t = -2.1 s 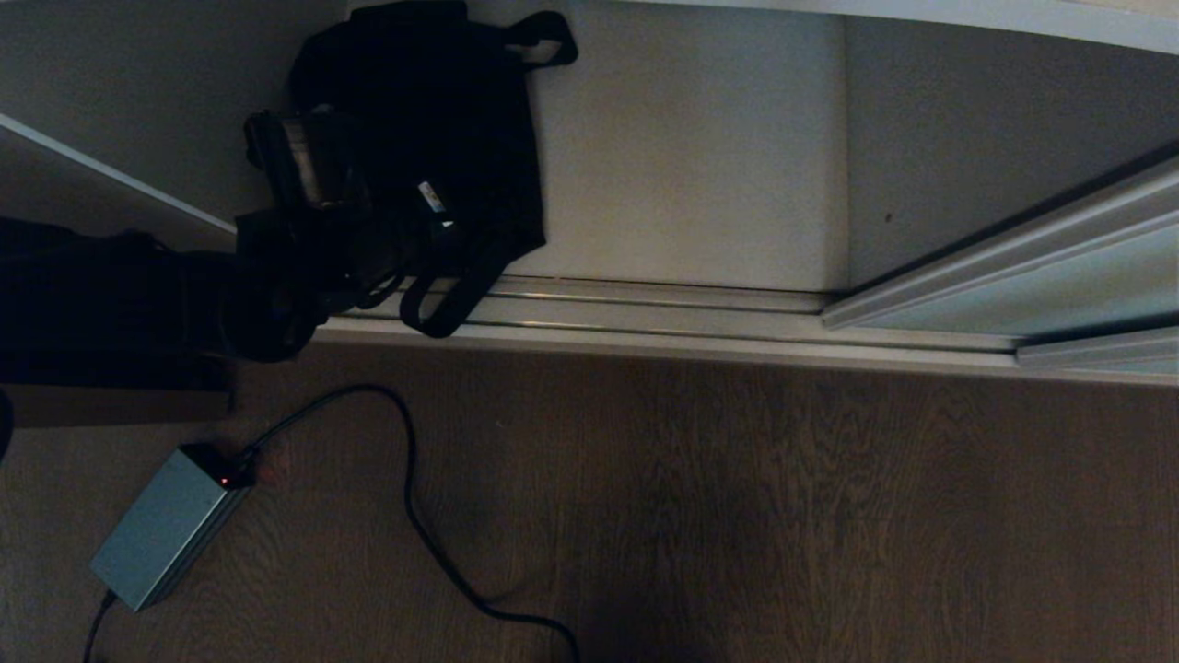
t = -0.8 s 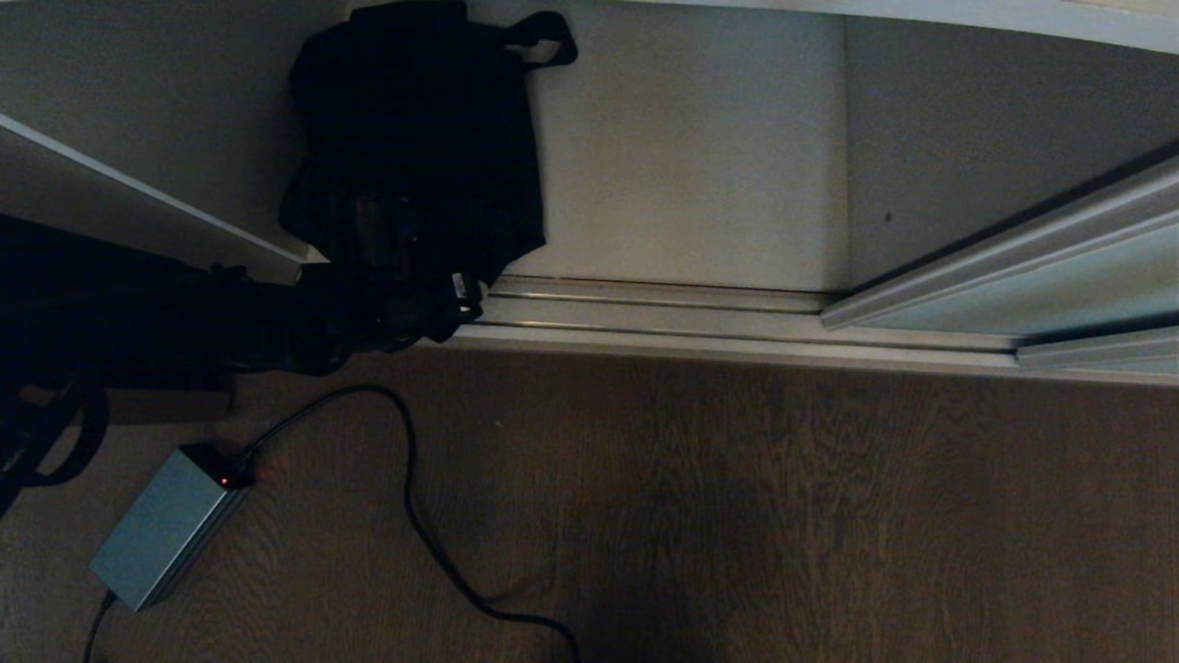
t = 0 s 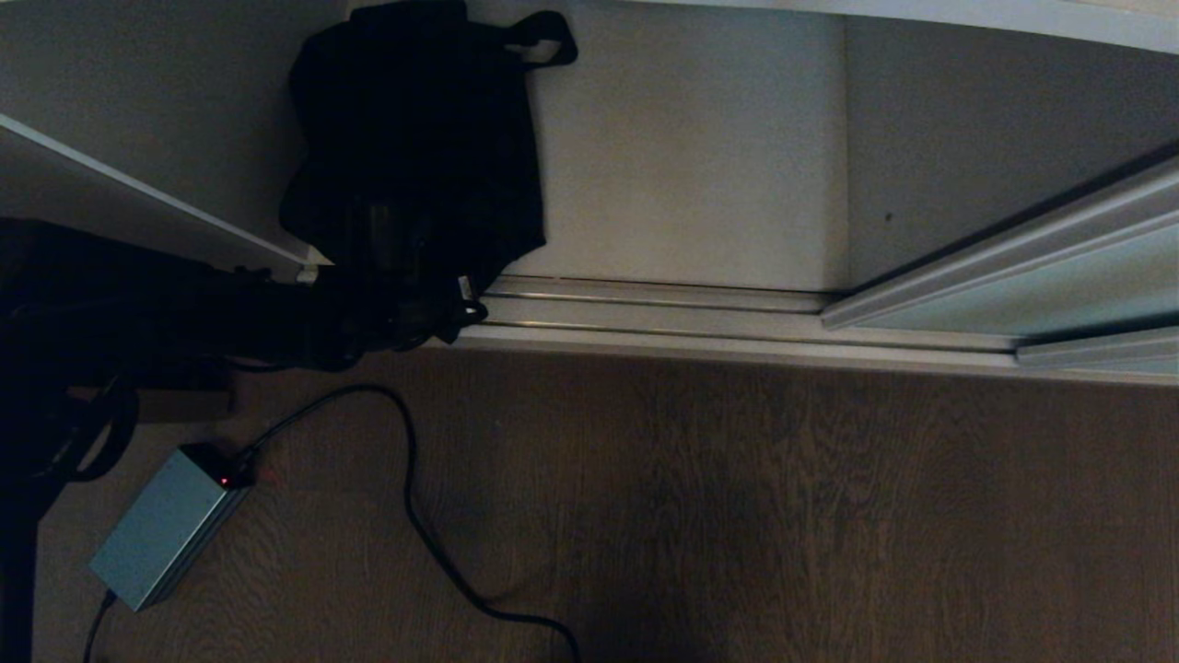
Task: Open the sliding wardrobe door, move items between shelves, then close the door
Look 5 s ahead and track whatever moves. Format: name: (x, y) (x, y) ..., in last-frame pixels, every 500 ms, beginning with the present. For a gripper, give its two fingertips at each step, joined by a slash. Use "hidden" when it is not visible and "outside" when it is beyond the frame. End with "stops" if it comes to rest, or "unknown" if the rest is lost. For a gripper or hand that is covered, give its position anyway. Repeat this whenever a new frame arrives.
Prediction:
left gripper: (453, 298)/(457, 317) (444, 253)/(451, 265) (430, 198)/(437, 207) (405, 154)/(413, 162) (390, 148)/(398, 155) (386, 164)/(394, 170) (391, 176)/(399, 182) (400, 186)/(408, 192) (405, 182)/(412, 187) (424, 194)/(431, 201) (437, 198)/(444, 206)

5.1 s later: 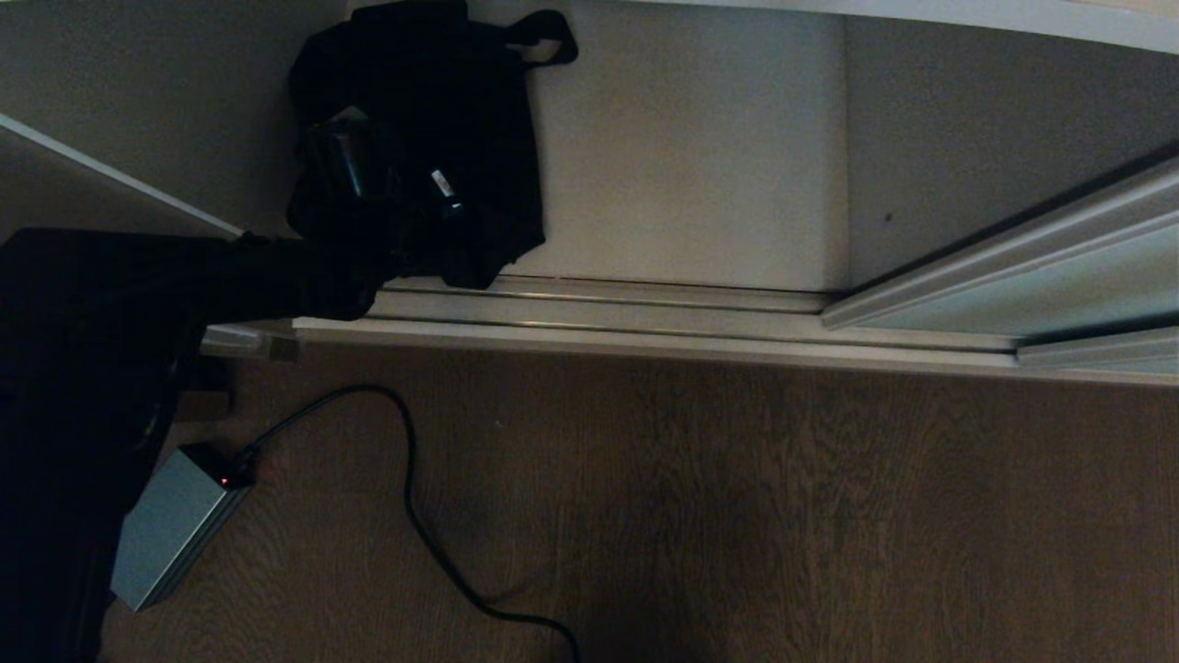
black shoulder bag: (418, 147) (422, 155) (426, 163) (429, 167) (431, 167) (433, 164) (433, 154) stops
left gripper: (438, 199)/(446, 206) (460, 220)/(467, 228) (481, 240)/(487, 249) (490, 242)/(496, 251) (489, 231)/(494, 240) (478, 222)/(484, 231) (467, 211)/(474, 219) (458, 200)/(465, 207) (459, 198)/(466, 205) (463, 204)/(470, 211) (463, 208)/(471, 215)

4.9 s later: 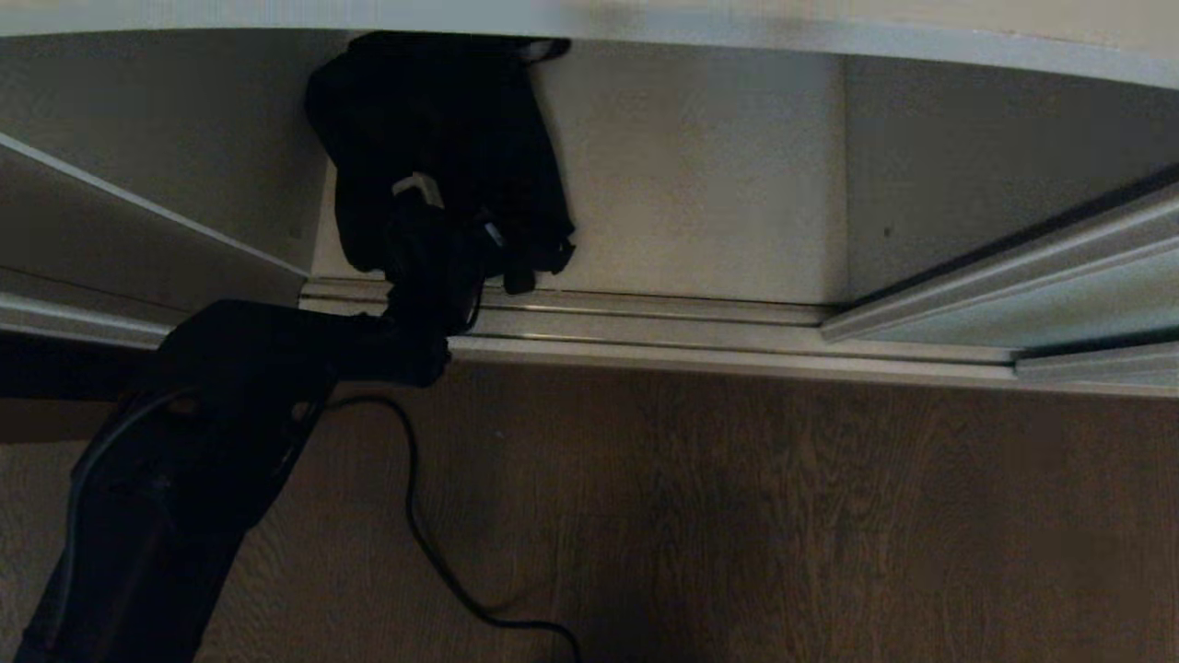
left gripper: (464, 208)/(472, 215) (461, 208)/(469, 215) (458, 208)/(465, 215) (459, 210)/(467, 218) (463, 214)/(471, 222) (466, 207)/(473, 214) (490, 217)/(497, 226) (502, 229)/(508, 238) (507, 238)/(512, 247) (506, 242)/(512, 251) (494, 229)/(499, 238)

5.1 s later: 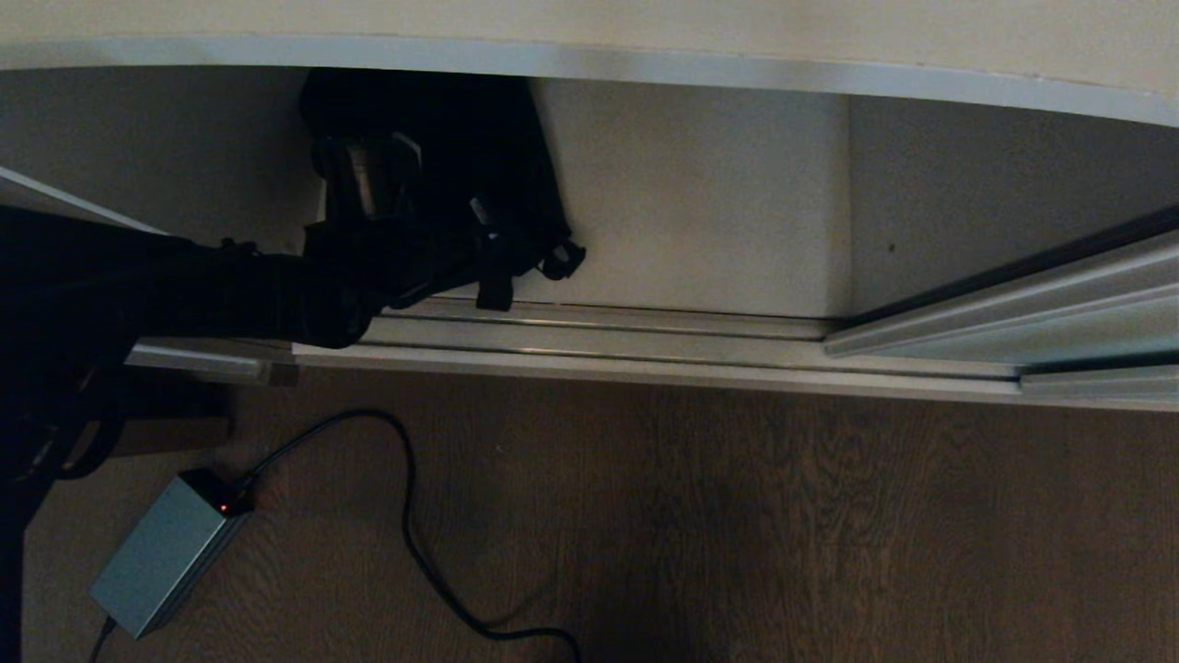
black shoulder bag: (437, 160) (437, 160) (437, 160) (437, 160) (437, 160) (437, 163) (437, 164) (437, 164) (436, 150) (435, 133) (435, 116)
left gripper: (490, 223)/(496, 232) (487, 212)/(497, 232) (482, 204)/(506, 245) (476, 194)/(508, 254) (464, 182)/(495, 249) (449, 164)/(480, 231) (443, 160)/(474, 227) (445, 186)/(472, 244) (445, 194)/(471, 248) stops

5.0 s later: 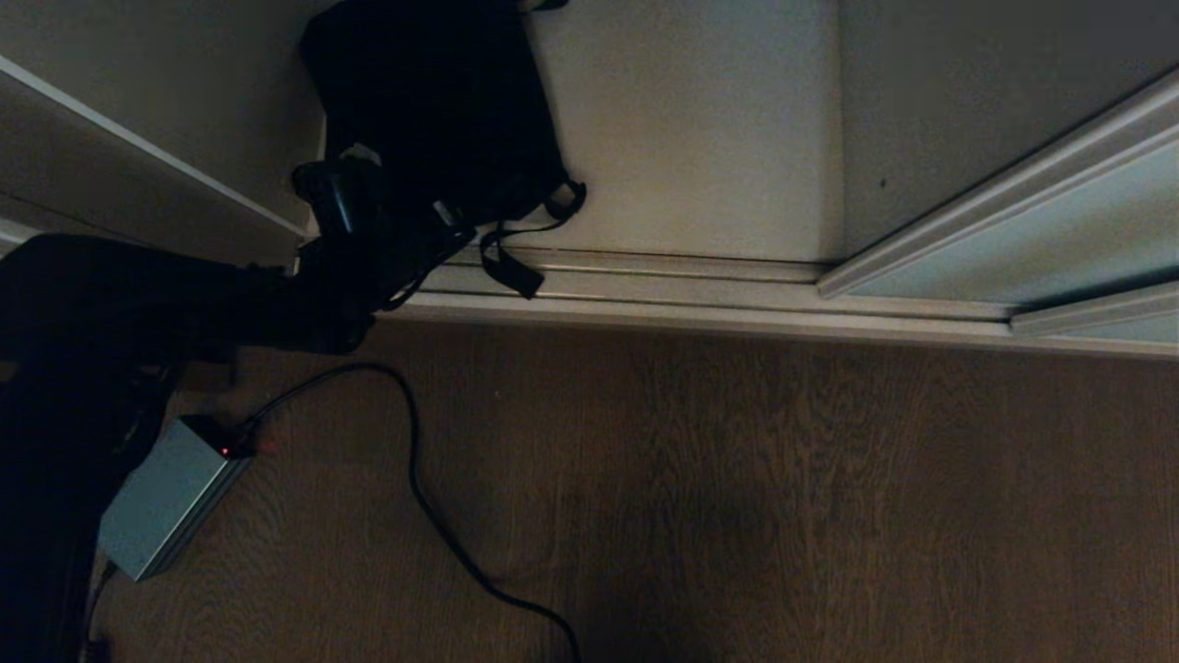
black shoulder bag: (435, 116) (433, 116) (435, 116) (435, 116) (438, 120) (437, 120) (437, 120) (438, 120) (440, 124) (450, 153) (467, 198)
left gripper: (442, 199)/(470, 245) (491, 246)/(511, 288) (462, 239)/(478, 284) (341, 120)/(352, 168) outside outside outside outside outside outside outside

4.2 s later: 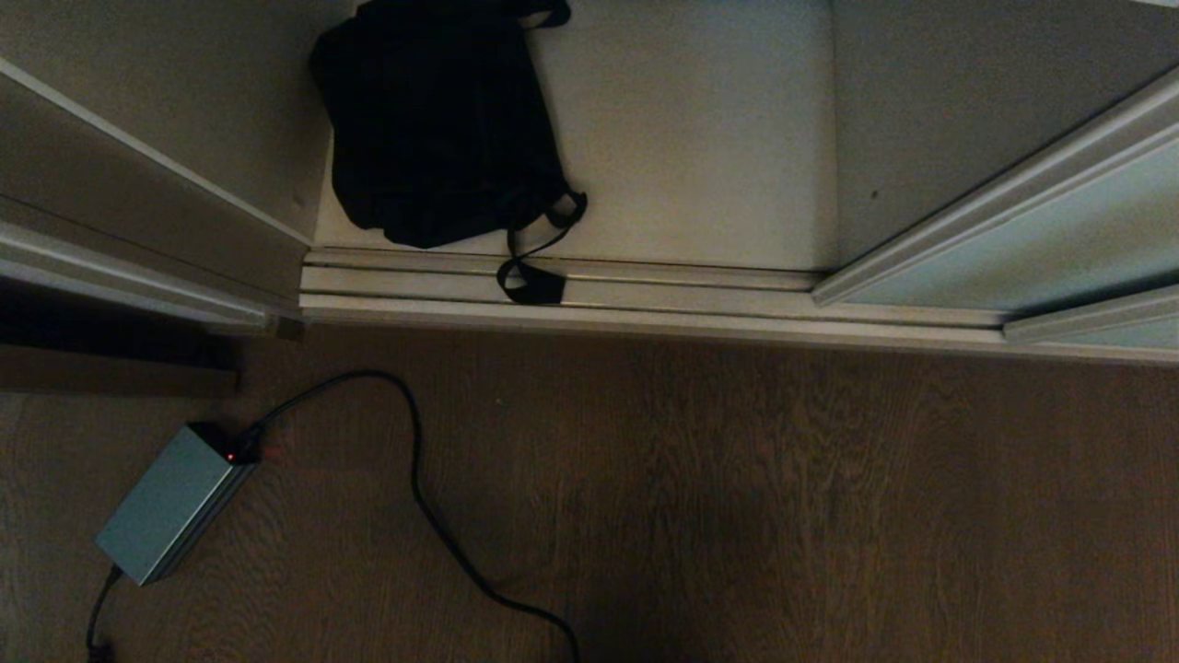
black shoulder bag: (440, 125) (457, 171) (473, 216) (489, 260) (500, 299) (507, 329) stops

